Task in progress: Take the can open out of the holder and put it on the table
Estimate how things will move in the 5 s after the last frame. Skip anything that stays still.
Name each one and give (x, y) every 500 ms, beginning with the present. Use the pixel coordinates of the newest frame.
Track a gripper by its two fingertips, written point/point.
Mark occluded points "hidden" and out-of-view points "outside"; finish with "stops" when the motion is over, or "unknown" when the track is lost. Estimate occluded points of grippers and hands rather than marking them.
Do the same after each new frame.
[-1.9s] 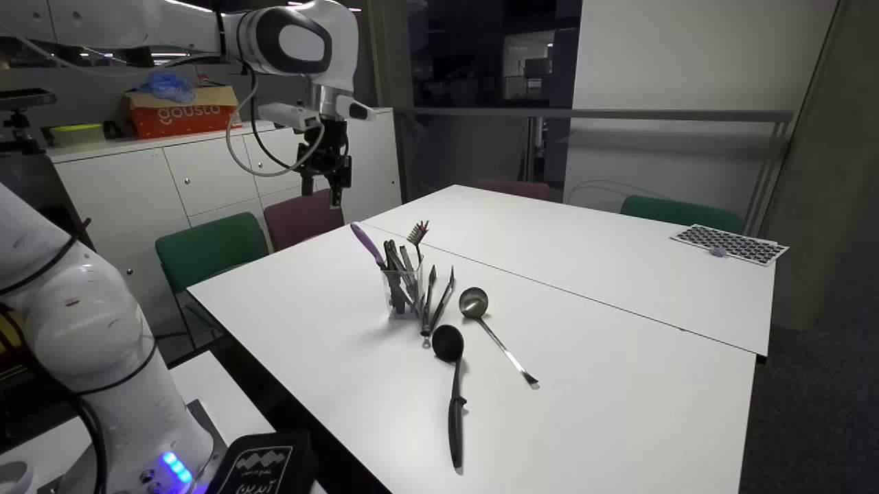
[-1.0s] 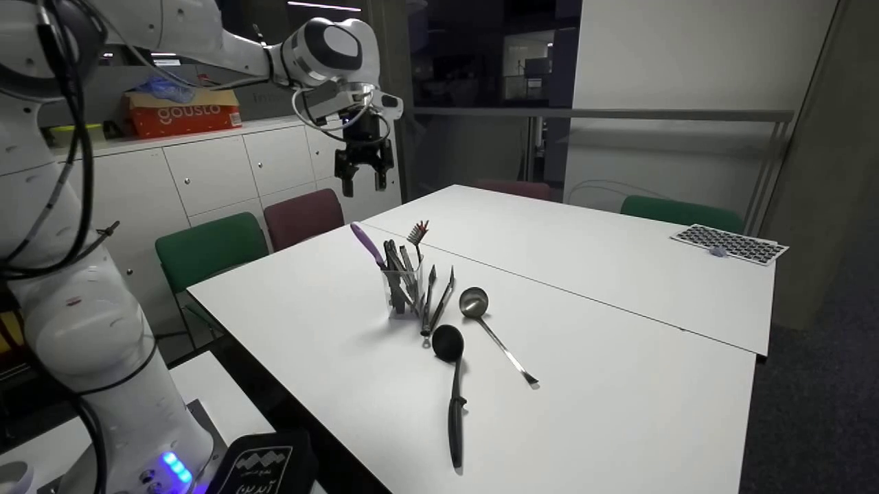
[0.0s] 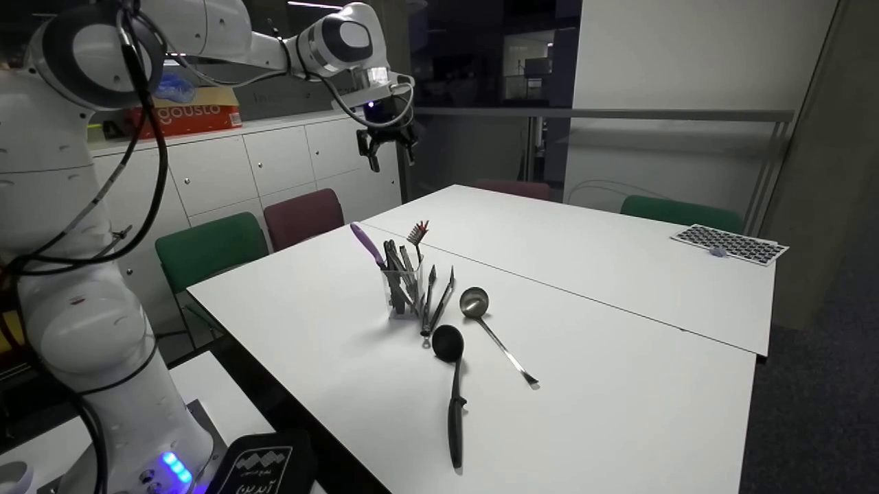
gripper: (412, 165)/(380, 172) (418, 180)/(386, 185) (410, 215)/(379, 212) (396, 208)/(365, 202) (394, 209)/(364, 203) (394, 224)/(366, 217) (390, 226)/(362, 219) (406, 233)/(378, 233) (415, 237)/(388, 240) (408, 235)/(381, 240) (399, 236)/(371, 240)

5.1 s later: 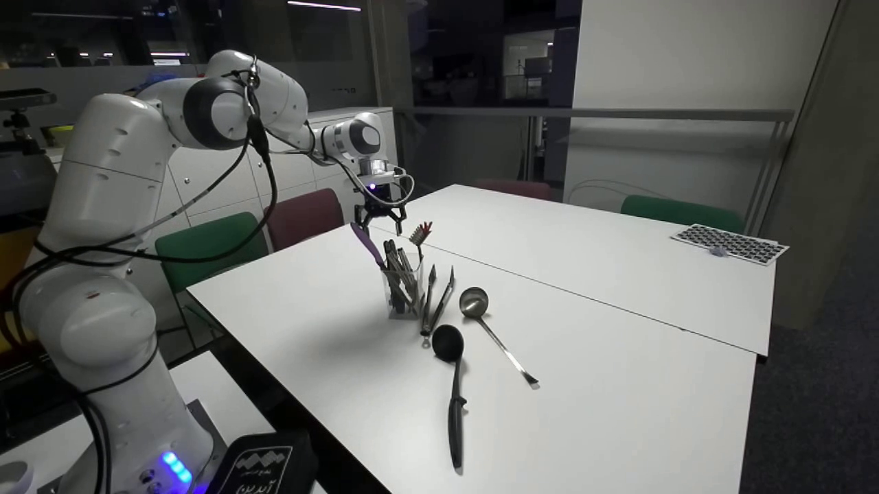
black can opener: (396, 276) (396, 276) (396, 276) (392, 274) (392, 266) (391, 250) (391, 237) (389, 233) (387, 228) (381, 238) (365, 275)
gripper: (399, 236)/(370, 240) (401, 244)/(373, 247) (397, 250)/(381, 252) (392, 251)/(388, 252) (393, 240)/(389, 241) (392, 227)/(388, 227) (389, 217)/(386, 218) (387, 201)/(383, 203) (385, 186)/(381, 188) (381, 202)/(377, 203) (381, 247)/(377, 246)

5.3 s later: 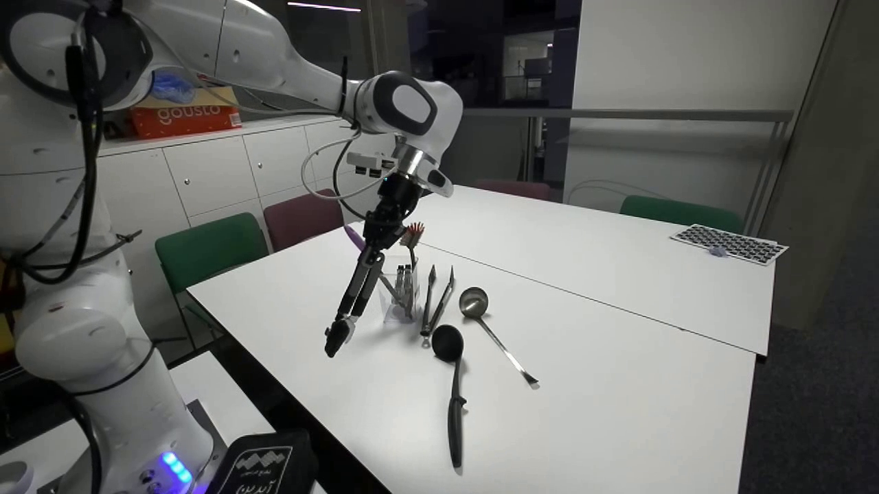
black can opener: (354, 301) (377, 290) (386, 287) (388, 287) (389, 289) (391, 291) (399, 297) (448, 325) (494, 354) (513, 368) (510, 348)
gripper: (367, 267)/(365, 265) (386, 262)/(384, 260) (389, 253)/(387, 252) (391, 254)/(389, 253) (392, 254)/(390, 253) (392, 253)/(389, 252) (399, 265)/(397, 264) (435, 297)/(434, 296) (496, 316)/(496, 315) (510, 326)/(512, 326) (505, 301)/(508, 302)

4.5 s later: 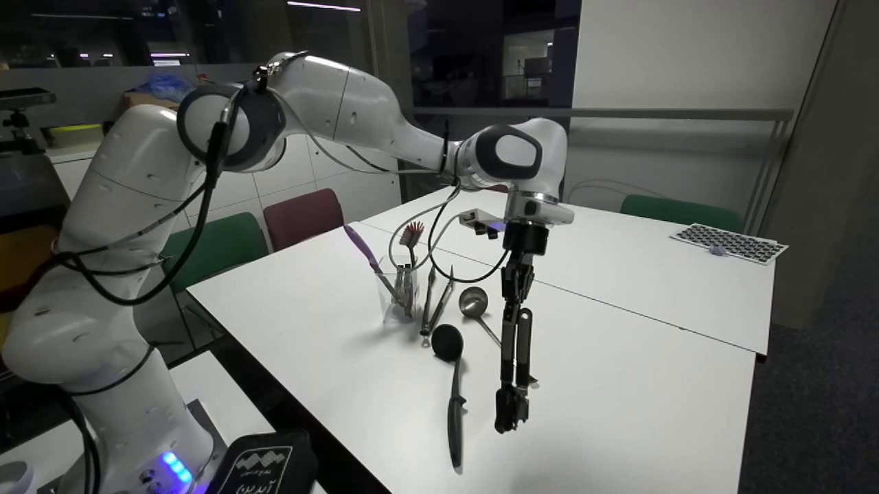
black can opener: (514, 369) (510, 346) (514, 339) (511, 352) (500, 356) (491, 352) (482, 334) (482, 312) (482, 301) (481, 303) (469, 317)
gripper: (510, 325)/(512, 325) (504, 300)/(508, 300) (512, 297)/(515, 298) (510, 311)/(513, 311) (500, 316)/(503, 317) (493, 316)/(495, 317) (488, 303)/(490, 303) (489, 288)/(491, 286) (491, 284)/(493, 282) (491, 296)/(494, 294) (485, 309)/(488, 306)

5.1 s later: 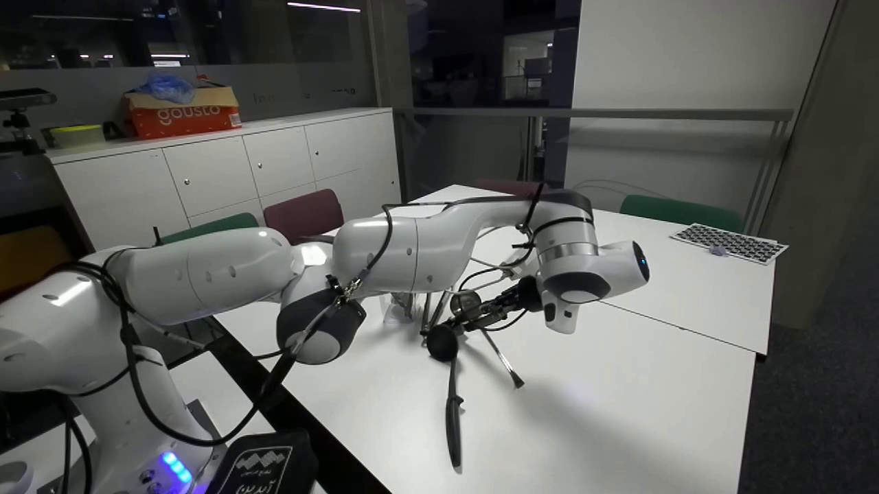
black can opener: (466, 321) (451, 333) (457, 324) (456, 305) (442, 330) (436, 338) (434, 342) (434, 342) (434, 342) (434, 344) (434, 352)
black ladle: (449, 387) (435, 395) stops
gripper: (481, 313)/(484, 310) (465, 322)/(468, 320) (471, 313)/(473, 310) (481, 294)/(483, 290) (483, 307)/(486, 303) (475, 315)/(478, 312) (469, 321)/(472, 317) (468, 321)/(470, 318) (468, 321)/(470, 318) (461, 332)/(463, 329) (447, 356)/(455, 346)

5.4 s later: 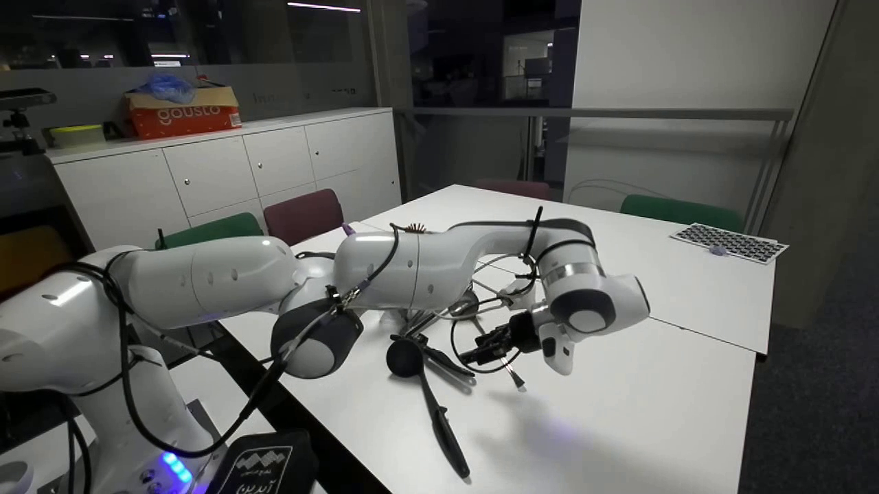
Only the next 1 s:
gripper: (460, 361)/(475, 346) (487, 298)/(504, 287) (481, 211)/(499, 212)

